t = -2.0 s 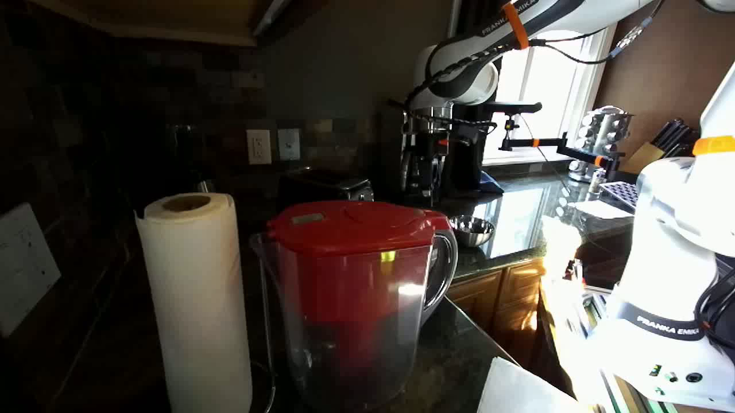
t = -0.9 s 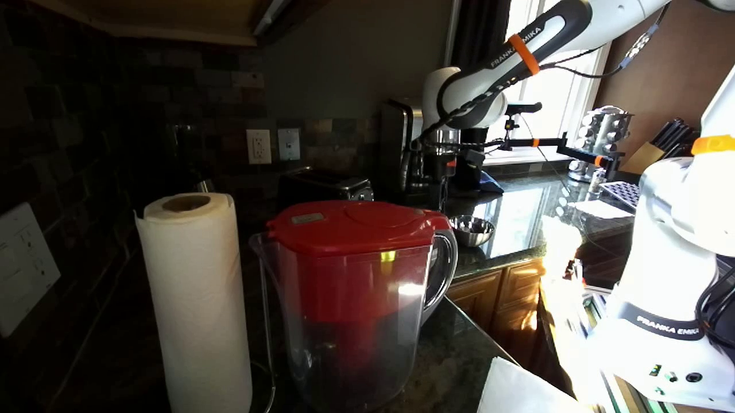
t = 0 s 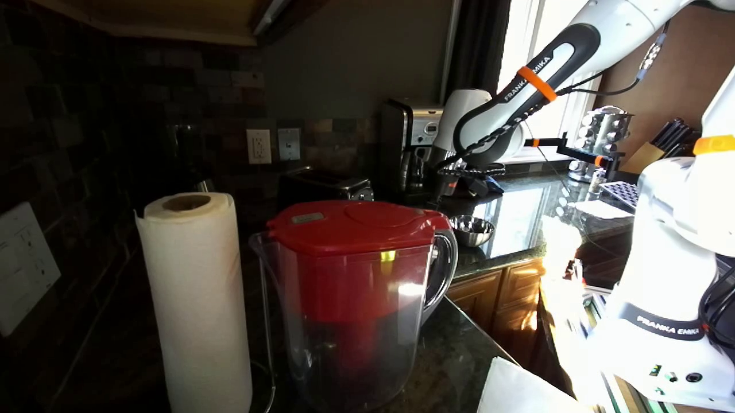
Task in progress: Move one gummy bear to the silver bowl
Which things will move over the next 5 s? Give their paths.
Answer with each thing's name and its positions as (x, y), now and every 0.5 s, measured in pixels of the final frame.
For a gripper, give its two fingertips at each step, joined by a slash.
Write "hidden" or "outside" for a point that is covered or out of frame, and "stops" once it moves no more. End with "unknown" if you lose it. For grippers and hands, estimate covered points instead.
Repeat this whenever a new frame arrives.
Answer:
gripper: (425, 224)/(421, 237) (417, 228)/(415, 241) (416, 222)/(413, 233) (426, 225)/(421, 237) (430, 229)/(421, 239) (427, 232)/(418, 244) (420, 228)/(409, 241) (417, 230)/(407, 244) (415, 237)/(405, 250) stops

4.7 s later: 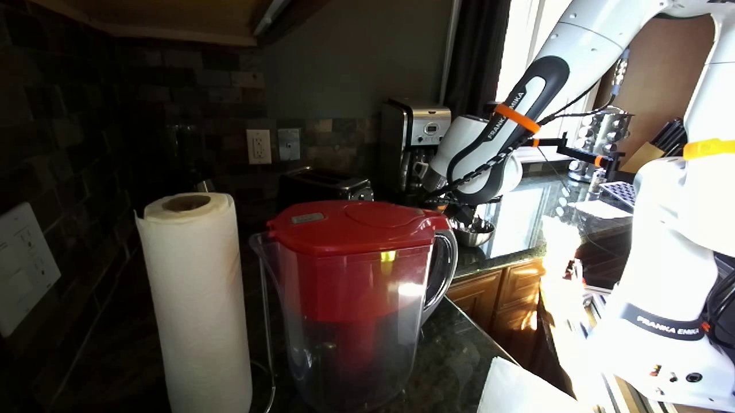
gripper: (412, 235)/(403, 250) (410, 230)/(400, 244) (409, 223)/(399, 238) (409, 231)/(399, 245) (407, 224)/(396, 236) (417, 225)/(406, 238) (427, 233)/(419, 246) (422, 226)/(413, 240) (416, 229)/(411, 236) (412, 232)/(412, 232) (410, 231)/(409, 232)

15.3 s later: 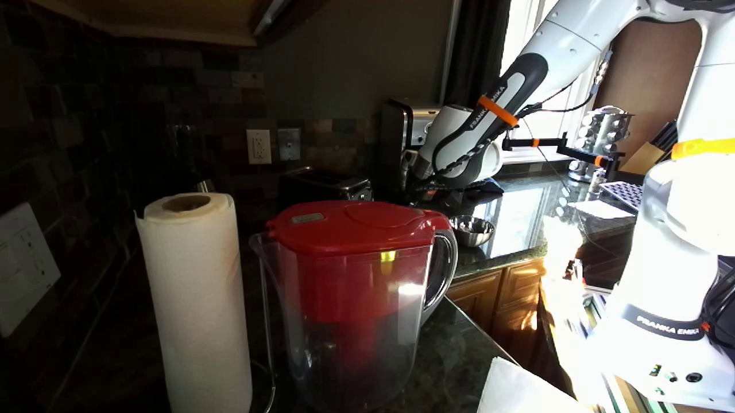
gripper: (401, 227)/(398, 232) (399, 228)/(396, 232) (396, 230)/(395, 230) (393, 229)/(393, 229) (389, 223)/(388, 223) (391, 223)/(391, 223) (398, 222)/(398, 222) (407, 219)/(407, 220) (422, 225)/(421, 225) (434, 237)/(434, 237) (438, 237)/(438, 238)

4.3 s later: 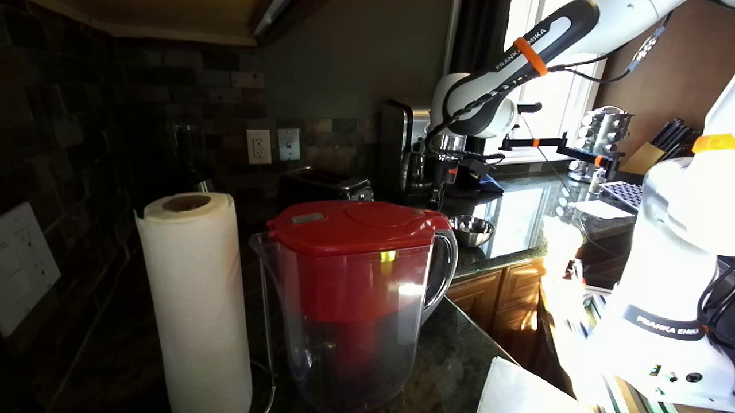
red gummy bear: hidden hidden hidden (458, 212) (467, 214) (472, 222) (475, 223) (477, 224) (476, 226) (473, 225) (471, 221)
gripper: (430, 232)/(430, 232) (436, 239)/(436, 240) (442, 227)/(442, 227) (458, 206)/(458, 206) (469, 208)/(469, 208) (475, 215)/(475, 216) (477, 213)/(474, 221) (479, 209)/(475, 222) (472, 216)/(467, 230) stops

